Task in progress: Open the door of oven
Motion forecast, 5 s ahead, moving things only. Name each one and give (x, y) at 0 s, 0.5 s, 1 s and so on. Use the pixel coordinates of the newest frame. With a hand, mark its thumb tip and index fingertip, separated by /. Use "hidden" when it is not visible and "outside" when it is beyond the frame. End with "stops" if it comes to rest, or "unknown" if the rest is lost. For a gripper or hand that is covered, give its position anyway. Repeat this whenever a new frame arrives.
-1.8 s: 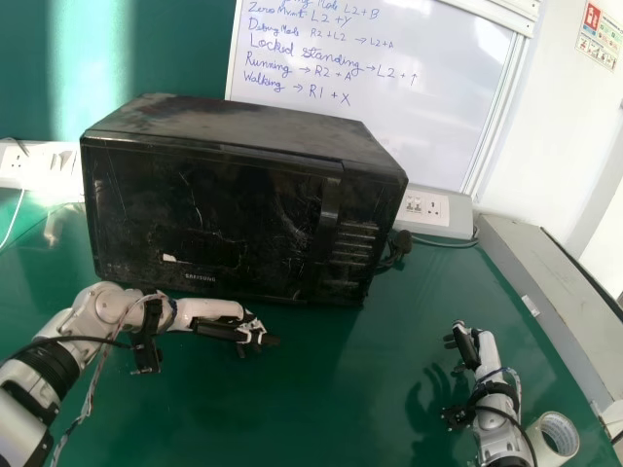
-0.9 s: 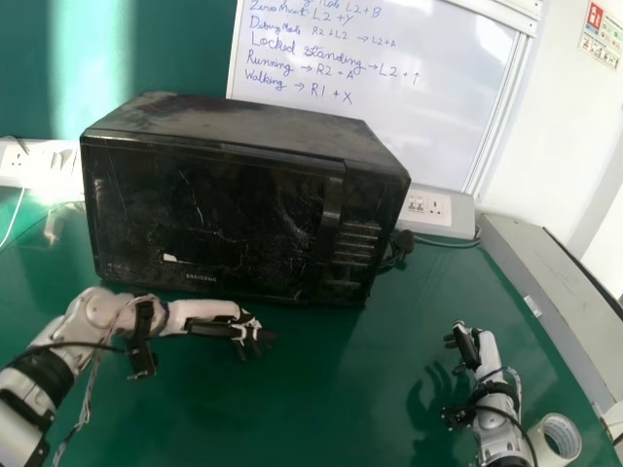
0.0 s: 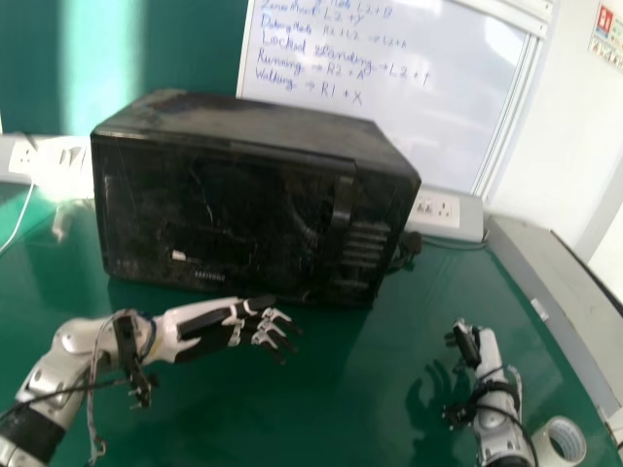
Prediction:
left robot hand: (274, 299)/(302, 333) (258, 259)/(306, 296) (241, 219)/(311, 258) (250, 214)/(315, 249) (265, 217)/(318, 246) (276, 211)/(315, 239) (279, 201)/(309, 230) (296, 213)/(319, 237) (311, 215)/(328, 242) (324, 220)/(335, 245) (336, 220)/(346, 248)

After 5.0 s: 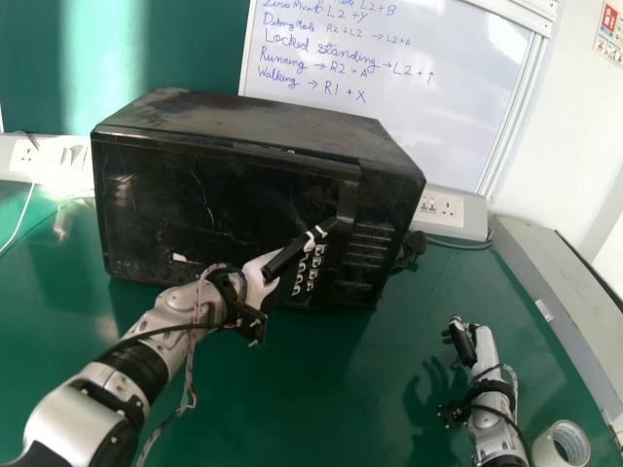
black microwave oven door: (222, 222) (230, 222) (239, 224) (248, 226) (251, 227) (253, 228) (253, 229) (258, 229) (252, 230) (239, 232) (233, 237)
left robot hand: (336, 220)/(346, 248) (348, 216)/(355, 246) (357, 217)/(364, 249) (367, 218)/(373, 252) (373, 220)/(379, 258) (378, 222)/(382, 263) (381, 223)/(382, 266) (388, 228)/(385, 270) (392, 221)/(379, 261) (389, 215)/(368, 252) (376, 231)/(355, 266)

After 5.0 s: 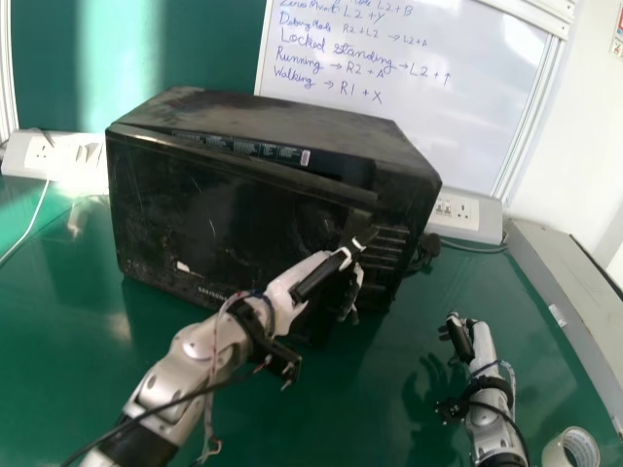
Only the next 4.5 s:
black microwave oven door: (233, 237) (219, 242) (213, 249) (206, 256) (194, 260) (170, 262) (139, 263) (90, 261) (43, 248) (15, 238)
left robot hand: (376, 231)/(355, 266) (355, 235)/(336, 274) (334, 252)/(320, 289) (313, 267)/(304, 304) (283, 273)/(279, 313) (248, 268)/(248, 315) (180, 262)/(195, 321) (49, 261)/(77, 292) outside outside

